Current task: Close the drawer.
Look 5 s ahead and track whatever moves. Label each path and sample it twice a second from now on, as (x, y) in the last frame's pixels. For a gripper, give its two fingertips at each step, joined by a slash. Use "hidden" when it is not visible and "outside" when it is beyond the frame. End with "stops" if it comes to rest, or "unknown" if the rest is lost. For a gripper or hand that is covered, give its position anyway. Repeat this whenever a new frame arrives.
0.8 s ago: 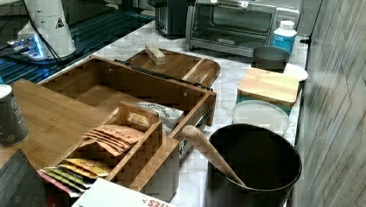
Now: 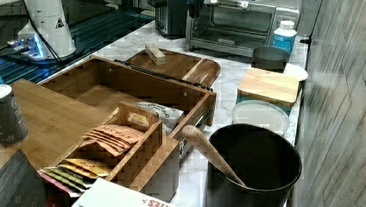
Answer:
wooden drawer with black handle: (129, 103) (129, 103) (129, 103) (129, 103) (129, 103) (129, 103) (122, 109) (112, 117) (98, 128) (82, 141) (79, 143)
black robot gripper: (192, 17)/(195, 17) (191, 37)/(194, 38) (185, 54)/(189, 55) (174, 65)/(177, 66) (162, 75)/(166, 77) (167, 78)/(171, 79) (163, 85)/(167, 86) (157, 93)/(161, 94) (143, 103)/(147, 105) (128, 114)/(132, 116) (126, 115)/(131, 116)

